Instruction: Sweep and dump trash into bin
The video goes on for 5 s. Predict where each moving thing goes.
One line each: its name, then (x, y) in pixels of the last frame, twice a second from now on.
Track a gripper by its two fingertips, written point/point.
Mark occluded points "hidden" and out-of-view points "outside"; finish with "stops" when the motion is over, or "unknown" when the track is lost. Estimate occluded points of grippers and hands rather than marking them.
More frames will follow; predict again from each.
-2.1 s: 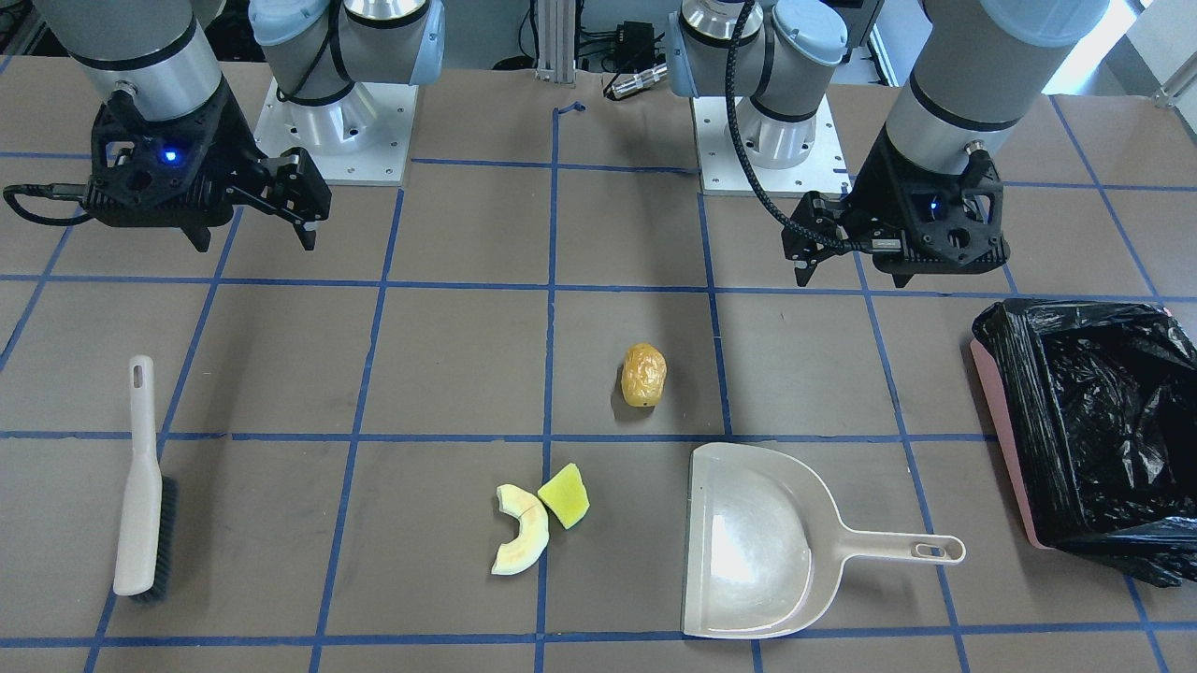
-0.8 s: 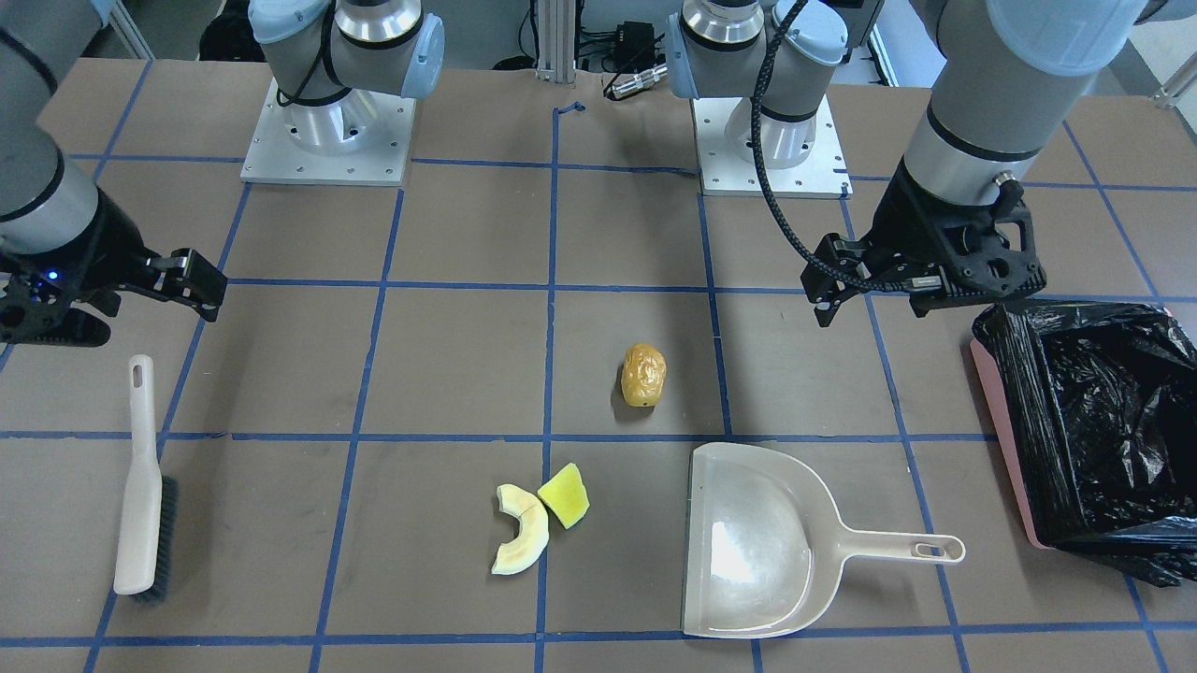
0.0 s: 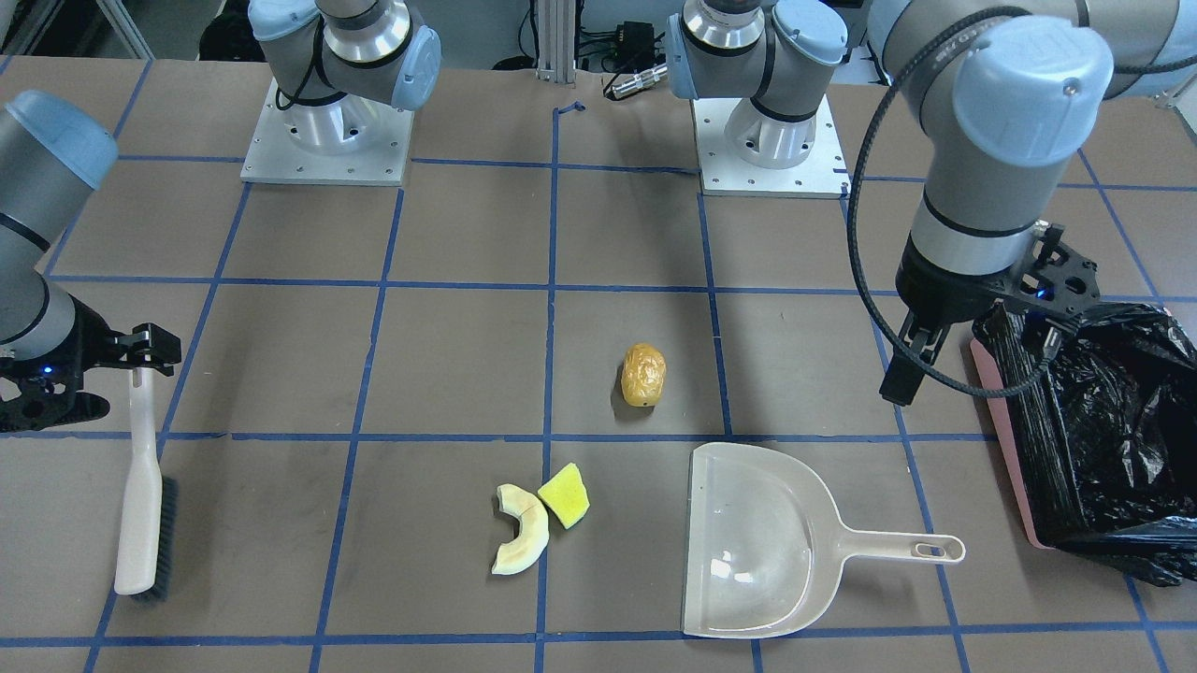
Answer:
white hand brush: (142, 486) (142, 486) (142, 486) (143, 488) (151, 496) (158, 504) (224, 496) (321, 481) (410, 468) (443, 469) (498, 488)
beige dustpan: (793, 542) (793, 542) (793, 542) (793, 542) (793, 542) (793, 542) (793, 544) (792, 547) (784, 548) (730, 538) (724, 538)
robot's left gripper: (925, 332)/(894, 399) (906, 436)/(911, 514) (897, 495)/(909, 573) (893, 506)/(903, 582) (894, 508)/(905, 584) (895, 507)/(908, 582) (894, 521)/(904, 571) (905, 534)/(911, 562) (889, 536)/(893, 565) (835, 526)/(838, 554) (828, 528)/(830, 556)
robot's right gripper: (167, 370)/(83, 382) (176, 378)/(96, 401) (177, 389)/(101, 413) (170, 395)/(121, 408) (158, 399)/(135, 405) (155, 406)/(130, 409) (258, 400)/(233, 401) (385, 370)/(363, 367) (446, 364)/(425, 360) (481, 367)/(461, 362) (527, 387)/(508, 383)

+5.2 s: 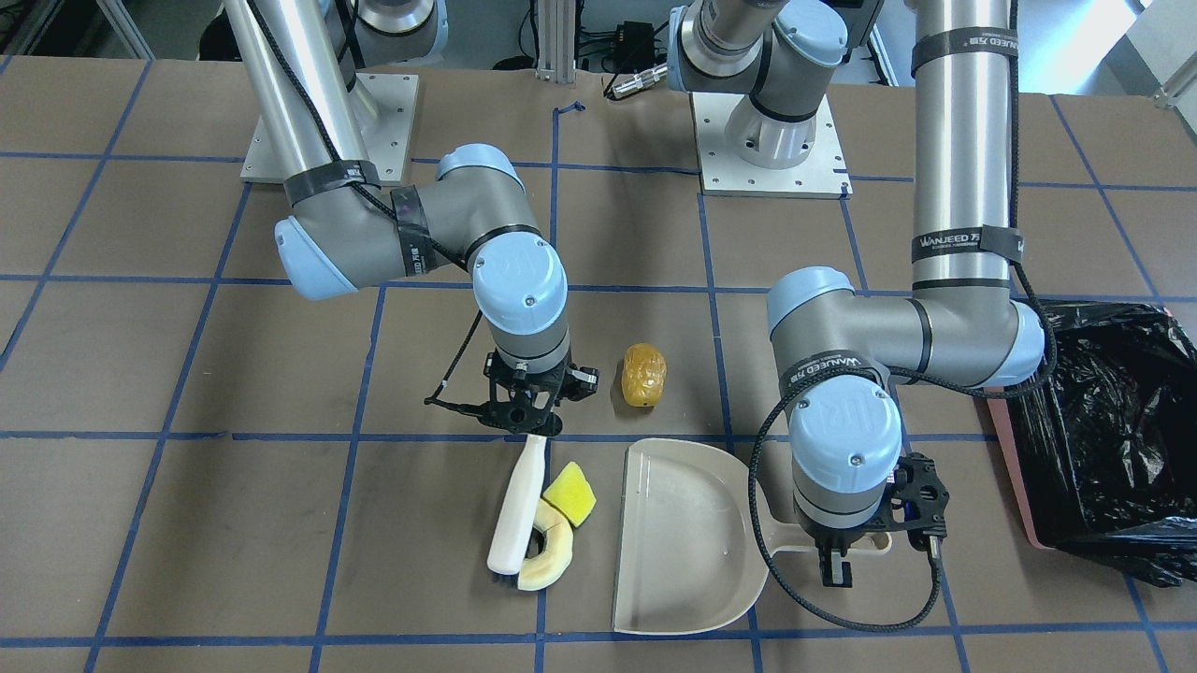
white hand brush: (520, 495) (591, 520) (632, 537) (605, 534) (567, 518) (532, 465) (496, 402) (488, 347) (556, 320) (575, 318) (599, 327)
beige dustpan: (722, 538) (722, 538) (722, 538) (720, 537) (708, 529) (739, 510) (781, 488) (813, 461) (809, 422) (806, 406) (794, 396)
yellow sponge piece: (570, 494) (635, 537) (673, 566) (656, 563) (644, 554) (675, 535) (719, 513) (752, 487) (754, 450) (752, 434) (741, 424)
pale curved melon slice: (546, 548) (630, 568) (688, 580) (684, 576) (672, 570) (704, 552) (747, 530) (780, 504) (780, 465) (780, 446) (769, 435)
robot's left gripper: (827, 529)/(830, 556) (827, 530)/(830, 557) (827, 530)/(829, 557) (825, 529)/(828, 557) (811, 523)/(813, 550) (821, 511)/(824, 538) (886, 491)/(890, 519) (920, 452)/(924, 479) (910, 414)/(913, 439) (894, 389)/(898, 412) (895, 374)/(900, 395)
robot's right gripper: (554, 398)/(535, 395) (645, 419)/(625, 418) (663, 425)/(643, 424) (612, 429)/(591, 429) (570, 416)/(550, 417) (513, 356)/(491, 355) (490, 298)/(470, 292) (538, 262)/(521, 254) (603, 249)/(587, 242) (622, 246)/(606, 239) (632, 251)/(616, 245)

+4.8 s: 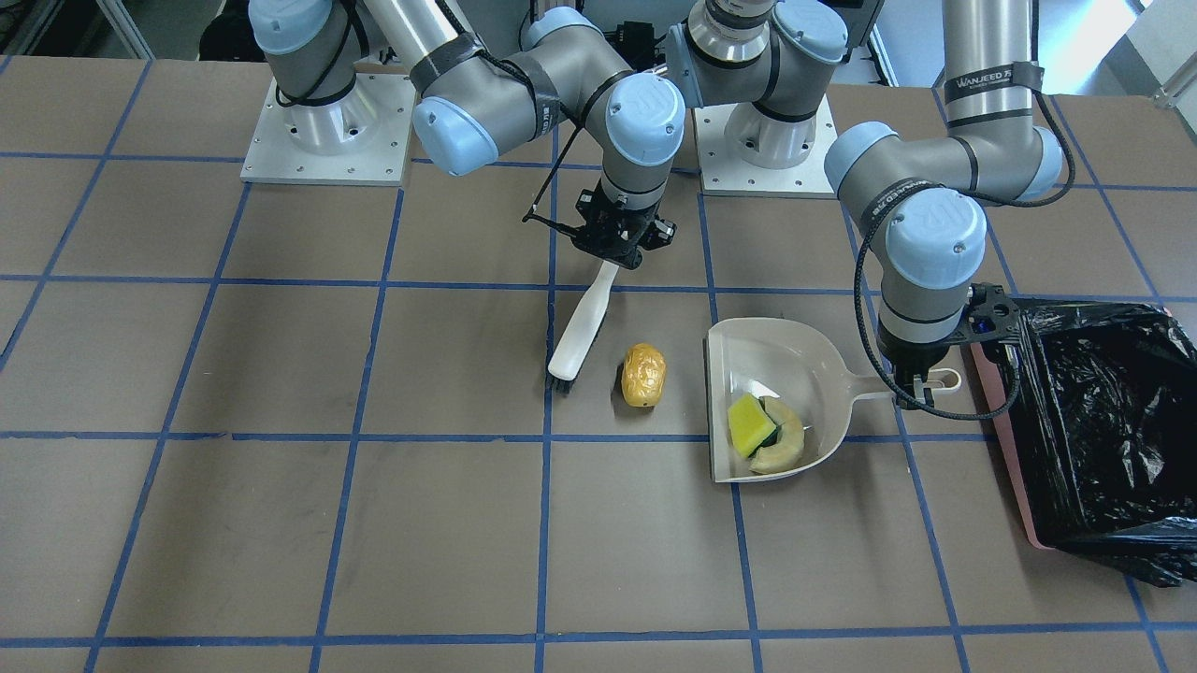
white hand brush: (585, 318) (616, 339) (644, 357) (664, 371) (684, 384) (666, 392) (611, 394) (493, 413) (319, 447) (145, 482) (105, 488)
beige dustpan: (804, 396) (780, 395) (763, 394) (761, 394) (760, 394) (756, 394) (749, 393) (780, 402) (845, 421) (909, 440) (1005, 414)
brown potato: (643, 376) (660, 379) (678, 378) (698, 369) (718, 360) (720, 355) (706, 354) (733, 360) (797, 373) (861, 385) (966, 362)
yellow sponge piece: (752, 424) (728, 423) (714, 420) (723, 414) (732, 407) (733, 404) (725, 404) (760, 413) (833, 429) (905, 446) (1008, 422)
pale curved melon slice: (780, 436) (756, 433) (740, 432) (745, 431) (750, 430) (748, 430) (740, 429) (776, 439) (851, 459) (925, 478) (1024, 458)
robot's left gripper: (898, 380)/(902, 402) (875, 370)/(880, 391) (852, 371)/(857, 392) (852, 373)/(857, 394) (853, 375)/(857, 396) (851, 375)/(855, 396) (846, 374)/(850, 396) (846, 374)/(850, 397) (898, 393)/(908, 417) (997, 405)/(1013, 430) (1155, 383)/(1174, 409)
robot's right gripper: (628, 247)/(612, 241) (643, 264)/(626, 259) (681, 288)/(664, 284) (706, 297)/(688, 296) (713, 304)/(695, 304) (671, 304)/(653, 305) (622, 302)/(604, 302) (518, 299)/(497, 296) (312, 338)/(288, 335) (153, 385)/(128, 384) (135, 404)/(111, 404)

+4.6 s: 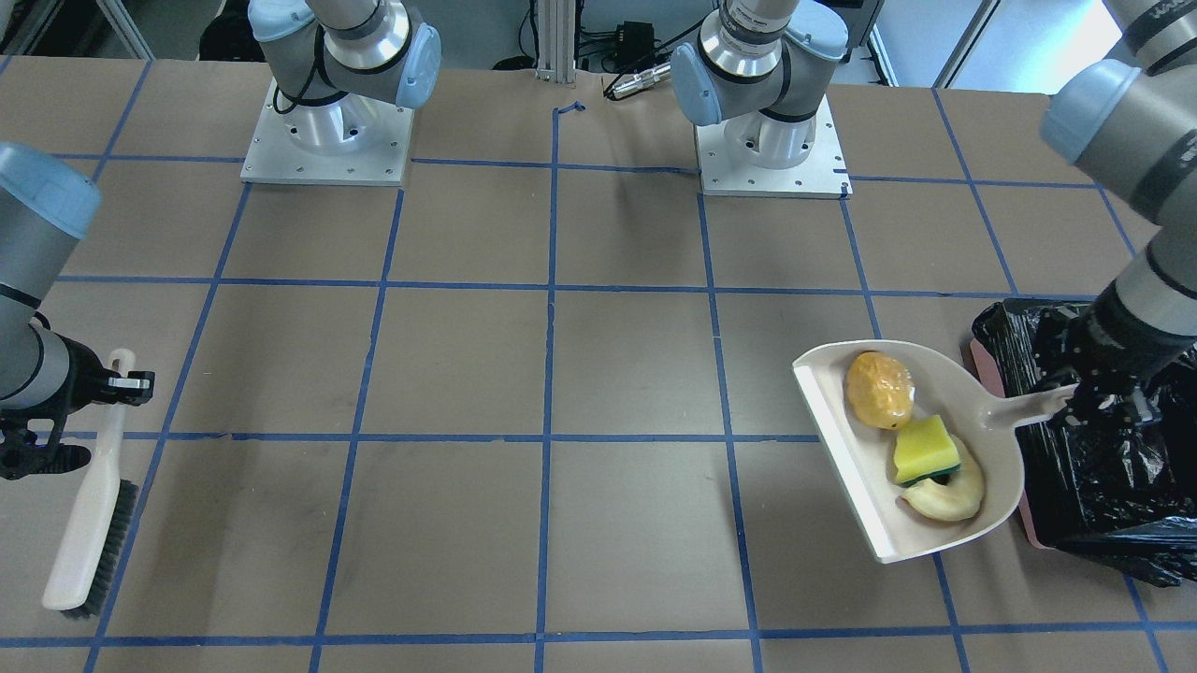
white hand brush: (95, 492) (109, 487) (122, 482) (126, 482) stops
beige dustpan: (928, 445) (1036, 401) (1141, 360) (1161, 388) (1180, 416) (1186, 437) (1183, 448) (1184, 455) (1186, 462) (1152, 490) (1095, 516)
brown potato: (879, 389) (1002, 352) (1121, 317) (1149, 350) (1177, 383) (1150, 394) (1098, 387) hidden hidden hidden hidden
yellow sponge piece: (926, 451) (1042, 411) (1155, 373) (1171, 404) (1187, 435) (1176, 433) (1150, 417) (1145, 432) (1140, 446) hidden hidden
pale curved melon slice: (946, 484) (1056, 447) (1161, 411) hidden hidden hidden (1163, 426) (1116, 396) (1070, 366) stops
robot's left gripper: (1037, 401)/(1054, 426) (1191, 376)/outside outside outside outside outside outside outside outside outside outside
robot's right gripper: (137, 397)/(113, 397) (139, 403)/(115, 403) (161, 396)/(139, 395) (168, 394)/(146, 394) (178, 398)/(127, 398) (176, 401)/(97, 399) (134, 396)/(41, 394) (115, 312)/(0, 310) (221, 257)/(105, 249) (287, 249)/(184, 240) (292, 248)/(190, 240)

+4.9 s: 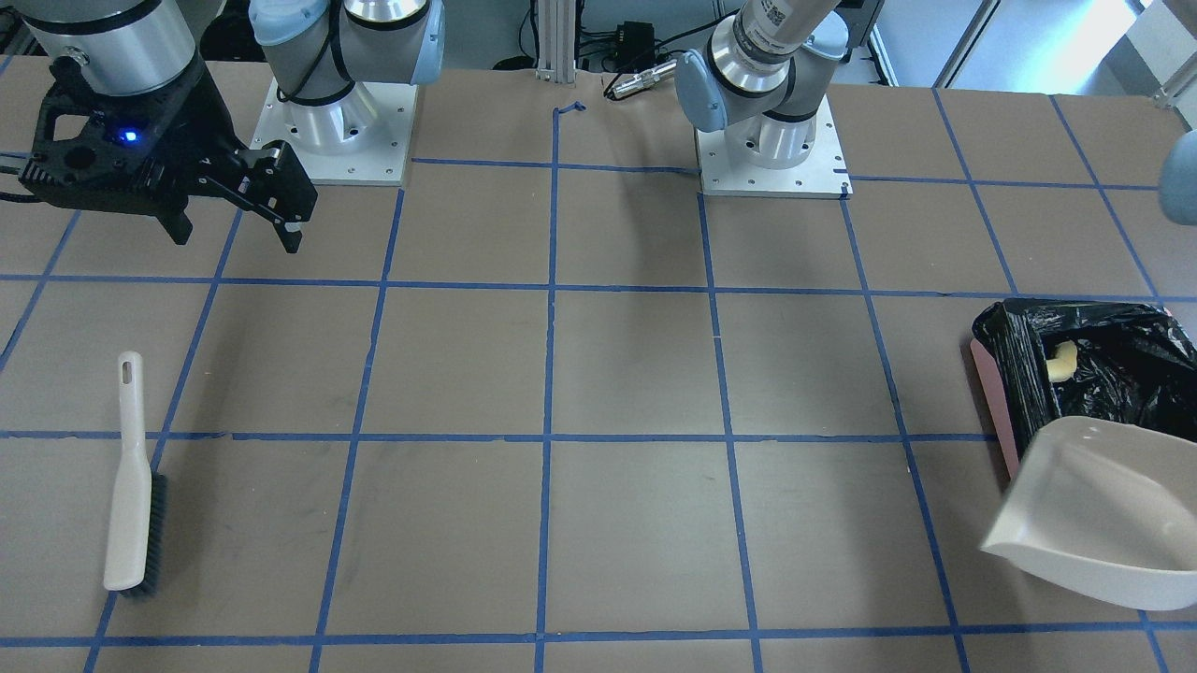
beige dustpan: (1118, 516) (964, 517) (850, 523) (828, 539) (812, 551) (806, 555) (801, 560) (796, 562) (792, 559) stops
robot's left gripper: outside (1092, 536)/(1094, 565) (962, 527)/(968, 555) (920, 539)/(927, 567) (907, 540)/(913, 567) (893, 544)/(897, 571) (895, 554)/(899, 581) (892, 551)/(897, 578) (892, 542)/(897, 569) (899, 533)/(908, 573) (917, 503)/(921, 547)
robot's right gripper: (293, 247)/(192, 239) (278, 239)/(174, 229) (267, 233)/(160, 223) (275, 226)/(170, 216) (278, 224)/(175, 214) (278, 221)/(175, 210) (281, 218)/(179, 206) (298, 208)/(200, 198) (294, 222)/(198, 211) (310, 229)/(215, 220) (308, 263)/(211, 255)

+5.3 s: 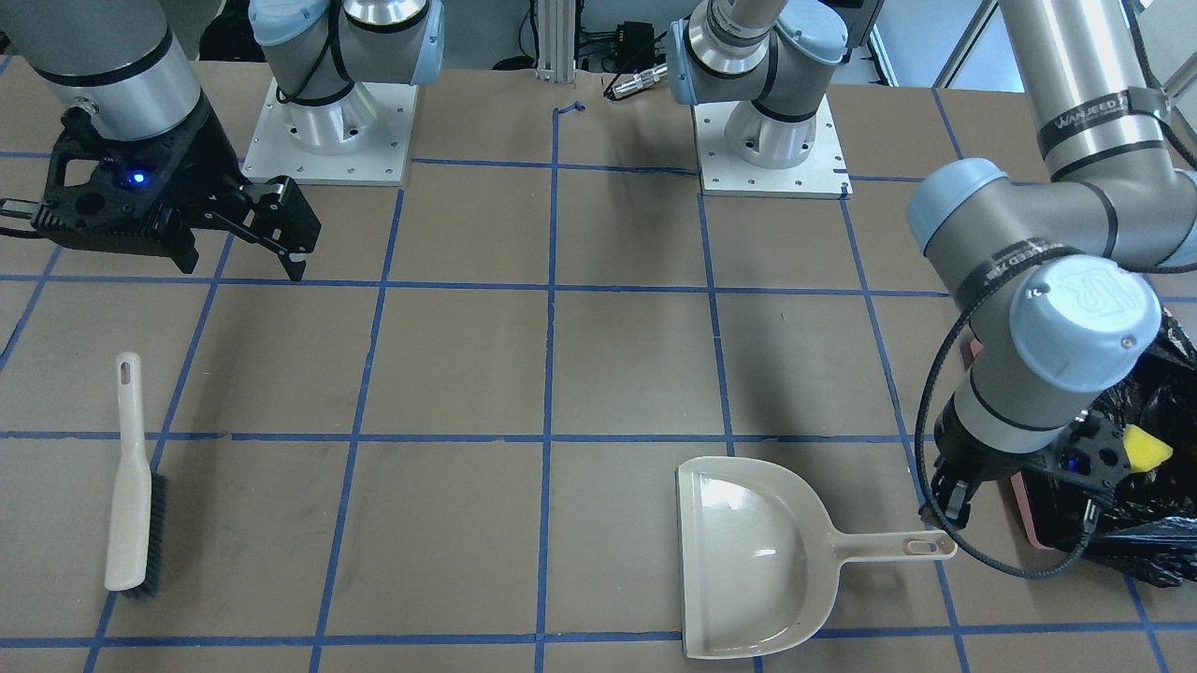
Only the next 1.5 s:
robot's left gripper: (943, 472)/(930, 516) (969, 393)/(920, 447) (891, 333)/(818, 366) (866, 268)/(778, 267)

